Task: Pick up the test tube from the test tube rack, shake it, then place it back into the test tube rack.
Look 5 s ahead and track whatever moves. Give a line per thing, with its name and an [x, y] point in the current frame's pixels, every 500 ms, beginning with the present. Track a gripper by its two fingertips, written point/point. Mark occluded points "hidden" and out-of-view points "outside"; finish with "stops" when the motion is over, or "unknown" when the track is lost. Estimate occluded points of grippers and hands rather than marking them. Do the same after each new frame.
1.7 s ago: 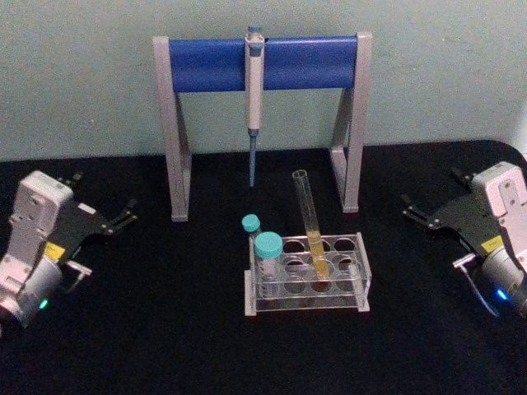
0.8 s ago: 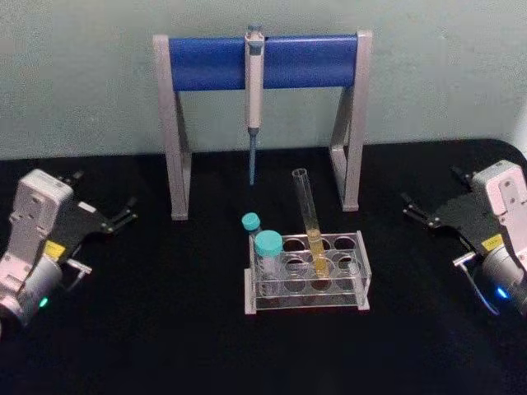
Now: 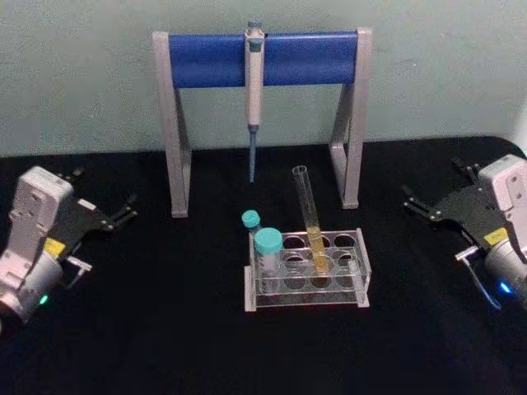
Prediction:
glass test tube with yellow liquid: [311, 224] [311, 224] [311, 224] [311, 224] [311, 224] [311, 224] [312, 224] [312, 224] [313, 225] [313, 221] [322, 190]
robot's right gripper: [410, 195]/[457, 168] [389, 193]/[434, 160] [334, 215]/[374, 176] [300, 220]/[338, 185] [293, 218]/[330, 186] [291, 219]/[327, 187] [291, 218]/[327, 187] [297, 212]/[319, 193] [306, 206]/[314, 199] [306, 206]/[314, 199] [318, 176]/[327, 169]

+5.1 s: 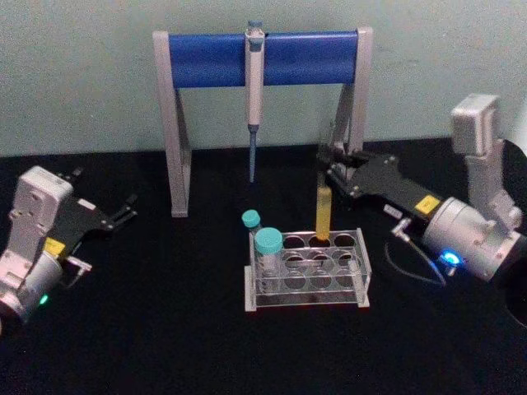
glass test tube with yellow liquid: [324, 181] [344, 145] [344, 146] [332, 165] [355, 188] [369, 167] [342, 158] [345, 182] [366, 178] [355, 151] [326, 159]
robot's right gripper: [323, 166]/[332, 159] [346, 130]/[356, 124] [345, 132]/[355, 125] [330, 150]/[339, 142] [353, 178]/[359, 169] [374, 150]/[383, 143] [341, 137]/[350, 130] [336, 168]/[342, 160] [375, 166]/[383, 157] [359, 131]/[369, 123] [324, 141]/[332, 134]

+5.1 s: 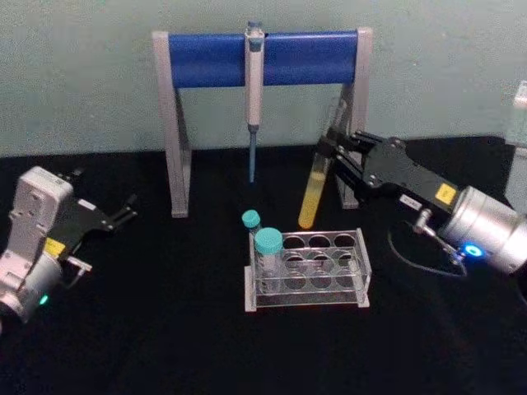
glass test tube with yellow liquid: [322, 165] [361, 194] [368, 157] [349, 146] [335, 171] [339, 182] [333, 186] [328, 195] [322, 203] [319, 211] [317, 218]
robot's right gripper: [324, 148]/[331, 141] [363, 180]/[369, 170] [372, 144]/[381, 136] [347, 128]/[355, 120] [340, 158]/[347, 149] [340, 165]/[347, 156] [334, 169]/[341, 160] [328, 177]/[335, 168] [322, 188]/[328, 180] [317, 199]/[324, 191] [315, 206]/[322, 198]

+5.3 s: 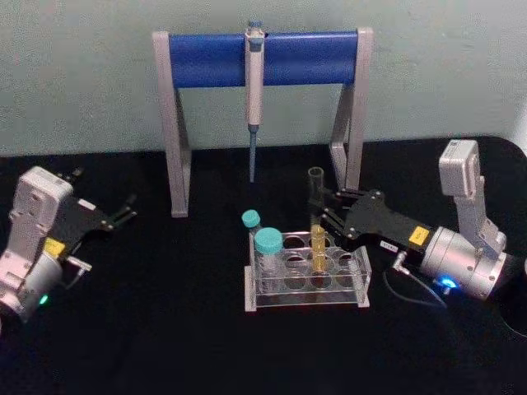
robot's right gripper: [314, 208]/[321, 200] [314, 211]/[320, 203] [314, 212]/[320, 204] [314, 212]/[320, 203] [309, 215]/[322, 199] [303, 224]/[329, 191] [302, 226]/[330, 190] [338, 160]/[376, 131] [386, 168]/[435, 150] [384, 204]/[431, 186] [384, 203]/[432, 185]

